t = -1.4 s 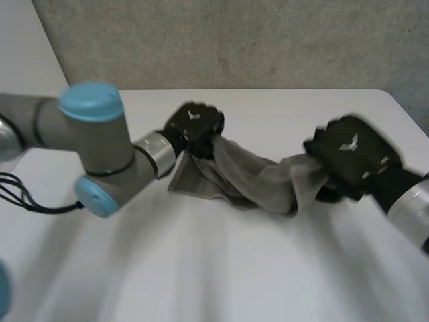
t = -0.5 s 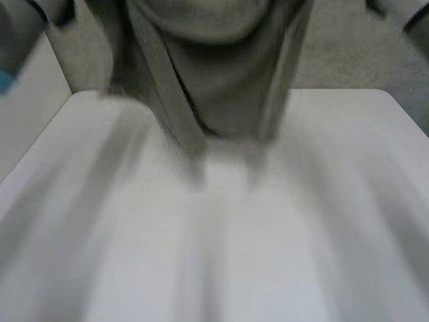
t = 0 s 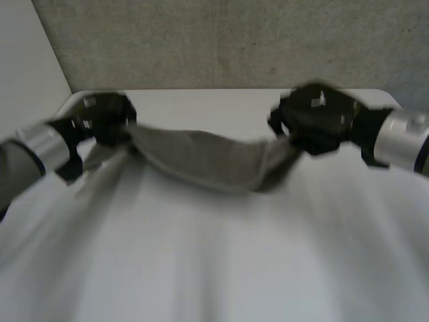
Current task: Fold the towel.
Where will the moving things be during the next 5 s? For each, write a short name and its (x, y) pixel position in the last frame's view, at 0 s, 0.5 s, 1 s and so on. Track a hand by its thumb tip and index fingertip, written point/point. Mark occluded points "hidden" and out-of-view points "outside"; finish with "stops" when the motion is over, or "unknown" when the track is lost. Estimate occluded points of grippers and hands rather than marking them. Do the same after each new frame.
gray towel: (200, 160) (209, 168) (219, 176) (228, 184) (229, 184) (230, 184) (231, 184) (232, 183) (245, 174) (245, 139) (239, 116)
left hand: (126, 139)/(133, 125) (124, 168)/(134, 146) (122, 198)/(135, 167) (121, 227)/(135, 188) (119, 225)/(134, 185) (117, 223)/(132, 182) (119, 215)/(131, 183) (123, 203)/(129, 187) (111, 168)/(116, 154) (111, 104)/(117, 91) (115, 78)/(119, 65)
right hand: (294, 142)/(278, 133) (320, 150)/(306, 139) (346, 159)/(334, 145) (372, 168)/(363, 151) (374, 170)/(364, 153) (376, 171)/(366, 155) (376, 172)/(367, 156) (376, 172)/(367, 157) (388, 144)/(375, 128) outside outside

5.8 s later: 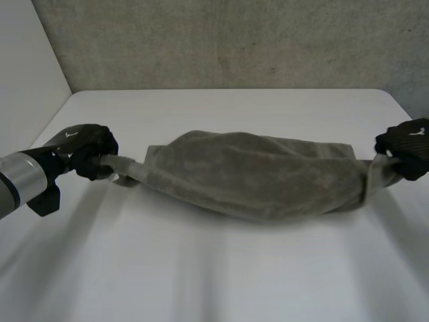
gray towel: (253, 174) (245, 184) (235, 192) (239, 193) (246, 194) (254, 193) (256, 190) (257, 188) (253, 186) (247, 184) (243, 177)
left hand: (109, 172)/(113, 157) (124, 219)/(133, 191) (111, 231)/(133, 187) (108, 250)/(133, 209) (112, 249)/(133, 217) (121, 233)/(133, 216) (122, 212)/(131, 196) (124, 196)/(130, 180) (125, 197)/(131, 180) (124, 196)/(131, 180) (121, 194)/(127, 178)
right hand: (395, 168)/(380, 152) (377, 194)/(355, 158) (388, 191)/(350, 142) (402, 215)/(366, 172) (410, 230)/(377, 192) (414, 240)/(385, 203) (404, 231)/(381, 212) (395, 227)/(377, 220) (385, 226)/(358, 206) (372, 217)/(340, 191) (361, 206)/(332, 180)

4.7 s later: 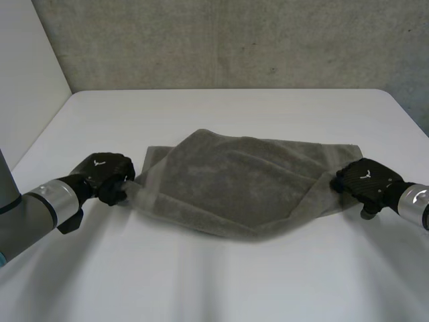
gray towel: (245, 183) (241, 174) (239, 171) (239, 168) (275, 154) (245, 174) (225, 148) (226, 159) (228, 171) (230, 183) (237, 164)
left hand: (123, 195)/(130, 180) (119, 193)/(125, 177) (120, 193)/(126, 177) (121, 194)/(126, 178) (112, 182)/(118, 163) (70, 120)/(74, 94) (101, 94)/(104, 76) (105, 127)/(108, 108) (108, 161)/(111, 140) (111, 194)/(115, 172) (85, 142)/(87, 118)
right hand: (367, 214)/(336, 188) (358, 201)/(329, 175) (353, 189)/(330, 169) (360, 164)/(342, 150) (387, 108)/(375, 99) (424, 93)/(408, 83) (364, 44)/(353, 35) (358, 96)/(343, 85) (353, 148)/(334, 135) (347, 199)/(324, 184) (374, 132)/(358, 122)

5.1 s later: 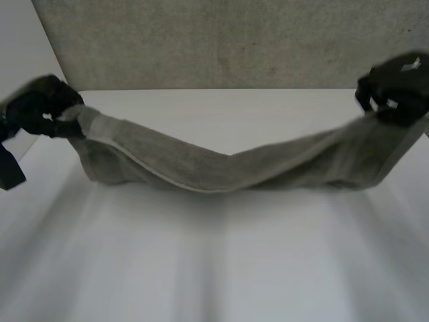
gray towel: (238, 160) (238, 127) (219, 81) (233, 170) (245, 178) (244, 185) stops
left hand: (79, 130)/(80, 106) (95, 71)/(99, 55) outside (93, 150)/(98, 130) (95, 165)/(97, 142) (109, 186)/(112, 161) (113, 197)/(123, 170) (117, 209)/(134, 179) (119, 209)/(138, 177) (116, 193)/(131, 161) (116, 237)/(137, 202)
right hand: (380, 117)/(366, 108) (350, 12)/(337, 2) outside (372, 140)/(360, 132) (378, 131)/(366, 122) (346, 147)/(332, 136) (335, 165)/(314, 146) (323, 182)/(295, 157) (312, 185)/(282, 152) (304, 166)/(276, 125) (349, 195)/(310, 152)

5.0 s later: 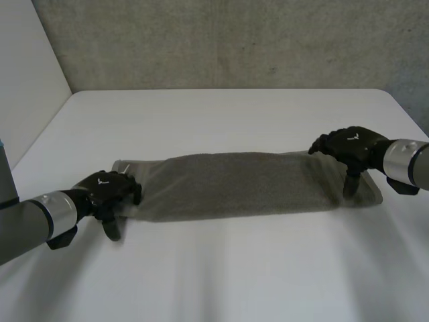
gray towel: (243, 184) (243, 184) (251, 186) (260, 187) (268, 188) (252, 192) (228, 195) (229, 194) (228, 193) (225, 190) (225, 190)
left hand: (116, 237)/(137, 202) (114, 222)/(130, 194) (114, 226)/(129, 201) (114, 231)/(127, 207) (114, 235)/(126, 214) (114, 188)/(132, 138) (158, 200)/(178, 152) (210, 218)/(234, 177) (199, 212)/(212, 177) (174, 204)/(180, 170) (166, 219)/(185, 175)
right hand: (349, 195)/(310, 152) (362, 205)/(335, 172) (380, 192)/(359, 166) (397, 180)/(383, 160) (415, 167)/(408, 154) (300, 162)/(286, 144) (242, 207)/(218, 168) (307, 221)/(270, 172) (308, 227)/(271, 178) stops

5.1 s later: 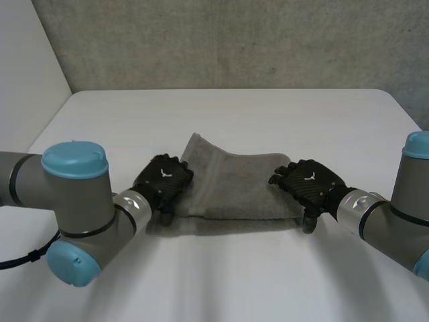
gray towel: (225, 191) (225, 191) (225, 193) (221, 196) (222, 197) (251, 207) (237, 212) stops
left hand: (166, 223)/(188, 177) (172, 213)/(194, 178) (174, 201)/(191, 174) (160, 237)/(182, 205) (153, 225)/(180, 177) (160, 169)/(174, 113) (176, 162)/(188, 109) (216, 226)/(231, 182) (192, 189)/(201, 138) (167, 152)/(171, 95) (153, 130)/(153, 69)
right hand: (308, 230)/(271, 181) (309, 231)/(271, 183) (310, 231)/(271, 184) (303, 234)/(262, 185) (297, 216)/(278, 195) (271, 170)/(251, 150) (261, 218)/(216, 168) (273, 227)/(242, 176) (302, 190)/(280, 132) (330, 153)/(318, 88) (347, 130)/(340, 61)

